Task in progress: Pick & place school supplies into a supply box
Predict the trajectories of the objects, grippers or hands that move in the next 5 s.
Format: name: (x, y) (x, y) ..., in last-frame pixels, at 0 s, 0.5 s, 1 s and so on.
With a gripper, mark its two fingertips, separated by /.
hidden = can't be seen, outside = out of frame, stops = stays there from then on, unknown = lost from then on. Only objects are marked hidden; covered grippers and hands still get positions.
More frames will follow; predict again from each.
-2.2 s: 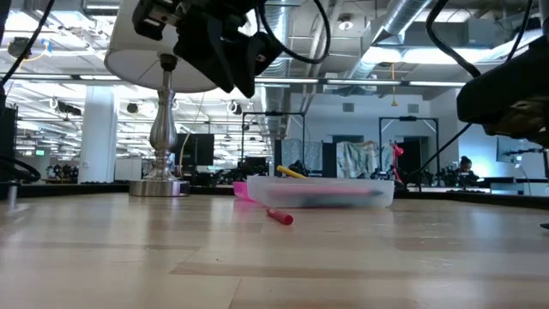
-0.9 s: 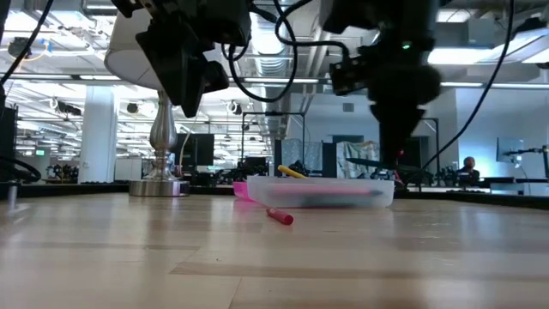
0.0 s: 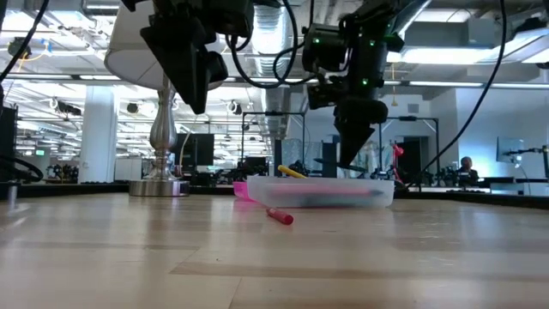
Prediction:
red crayon: (280, 216) (280, 216) (280, 216) (280, 216) (280, 216) (280, 216) (280, 216) (278, 216) (269, 216) (260, 215) (260, 214)
dark green crayon: (340, 165) (350, 193) stops
robot's left gripper: (200, 112)/(191, 103) (199, 113)/(190, 103) (199, 113)/(189, 103) (198, 113)/(192, 103) (224, 98)/(216, 86) (264, 137)/(245, 135) (278, 181)/(255, 185) (295, 194)/(273, 200) (292, 194)/(268, 199) (286, 210)/(260, 214) (272, 224)/(248, 227)
robot's right gripper: (342, 167)/(342, 166) (341, 163)/(340, 163) (337, 112)/(339, 117) (359, 88)/(359, 93) (387, 78)/(386, 87) (424, 85)/(428, 98) (489, 122)/(498, 139) (545, 171)/outside (542, 190)/outside (541, 184)/outside (544, 176)/outside

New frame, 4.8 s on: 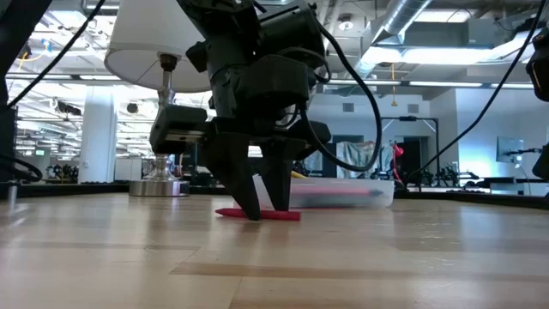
red crayon: (258, 215) (262, 214) (262, 214) (262, 213) (262, 213) (262, 213) (326, 149) (313, 179) (307, 191) stops
robot's left gripper: (283, 220)/(257, 224) (263, 228)/(242, 230) (263, 229)/(251, 229) (261, 229)/(260, 229) (261, 229)/(261, 229) (277, 217)/(277, 217) (337, 147)/(337, 147) (309, 160)/(311, 159) (318, 152)/(323, 147) (329, 62)/(333, 51) (324, 45)/(331, 34)
robot's right gripper: (544, 177)/outside outside outside outside outside outside outside outside outside (461, 78)/(458, 93) (413, 39)/(412, 49)

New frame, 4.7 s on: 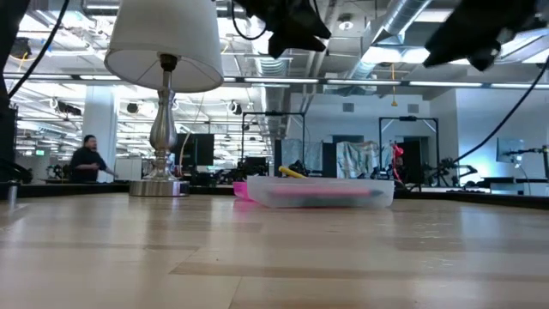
robot's left gripper: (325, 45)/(330, 35) (329, 36)/(336, 25) (333, 21)/(340, 11) (342, 12)/(345, 1) outside outside outside (191, 13)/(189, 2) (164, 32)/(160, 21) (153, 44)/(148, 34) (144, 44)/(136, 34)
robot's right gripper: (429, 52)/(426, 65) (410, 45)/(412, 54) (440, 10)/(434, 22) outside/(455, 8) (469, 8)/(459, 21) (477, 13)/(465, 28) (478, 12)/(466, 26) (477, 11)/(465, 26) (470, 19)/(457, 33) stops

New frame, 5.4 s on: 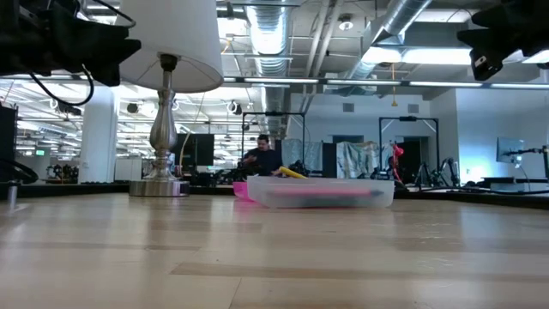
robot's left gripper: (139, 42)/(128, 32) (129, 51)/(112, 43) (126, 52)/(110, 46) (123, 52)/(104, 46) (123, 52)/(104, 45) (123, 52)/(105, 46) (131, 16)/outside outside outside outside (213, 7)/outside
robot's right gripper: (471, 22)/(458, 36) (461, 43)/(448, 56) (445, 55)/(434, 66) (441, 69)/(431, 78) (440, 69)/(431, 78) (440, 69)/(431, 78) (440, 22)/(431, 40) outside/(439, 13) outside (381, 33)/(380, 47) (328, 103)/(334, 112)

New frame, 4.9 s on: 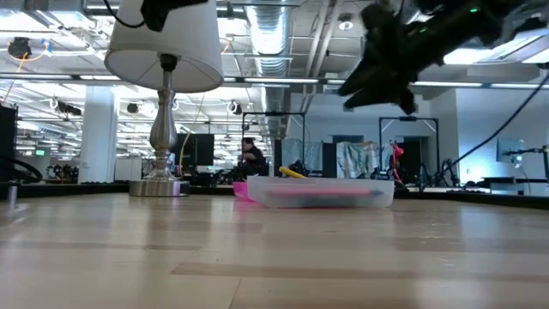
red crayon: (307, 191) (307, 191) (307, 191) (307, 191) (310, 192) (330, 196) hidden hidden hidden hidden hidden
dark green crayon: (350, 193) (350, 193) (350, 193) (350, 193) (354, 195) (378, 198) hidden hidden hidden hidden hidden
clear supply box with pink lid: (315, 191) (315, 191) (315, 191) (315, 191) (317, 192) (331, 194) (345, 196) (356, 198) (358, 199) (337, 199) (305, 200)
robot's left gripper: outside (221, 31)/(223, 18) (220, 35)/(223, 22) (221, 33)/(223, 20) (220, 34)/(224, 21) (220, 35)/(223, 22) (219, 51)/(220, 40) (258, 123)/(256, 120) (258, 180)/(254, 182) (230, 194)/(224, 194) (191, 203)/(181, 199)
robot's right gripper: (339, 94)/(345, 104) (316, 140)/(325, 143) (311, 161)/(321, 163) (317, 182)/(327, 183) (321, 183)/(330, 184) (340, 187)/(347, 188) (409, 195)/(399, 194) (375, 139)/(375, 142) (407, 151)/(417, 154) (437, 151)/(447, 153) (438, 147)/(447, 147)

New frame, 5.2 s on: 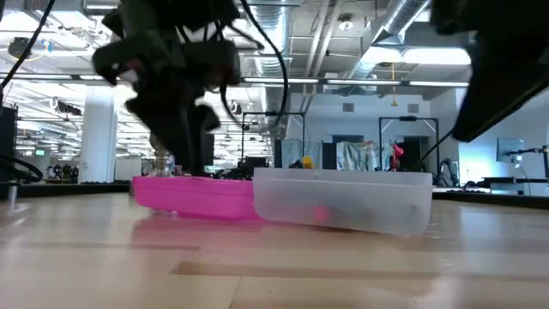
clear supply box with pink lid: (293, 200) (293, 200) (293, 200) (293, 200) (294, 200) (296, 200) (298, 200) (297, 198) (307, 176) (301, 172) (303, 167)
robot's left gripper: (202, 176)/(191, 170) (201, 154)/(191, 155) (192, 166)/(180, 166) (191, 178)/(177, 180) (193, 187)/(181, 190) (191, 191)/(177, 193) (179, 191)/(163, 192) (162, 189)/(144, 188) (171, 146)/(155, 140) (185, 122)/(172, 117) (209, 93)/(197, 86)
robot's right gripper: (456, 139)/(462, 139) (532, 168)/(525, 172) (486, 207)/(480, 205) (471, 225)/(466, 221) (449, 223)/(443, 217) (427, 222)/(422, 217) (426, 222)/(420, 216) (424, 222)/(417, 216) (427, 224)/(419, 217) (414, 222)/(409, 217) (406, 220)/(402, 216)

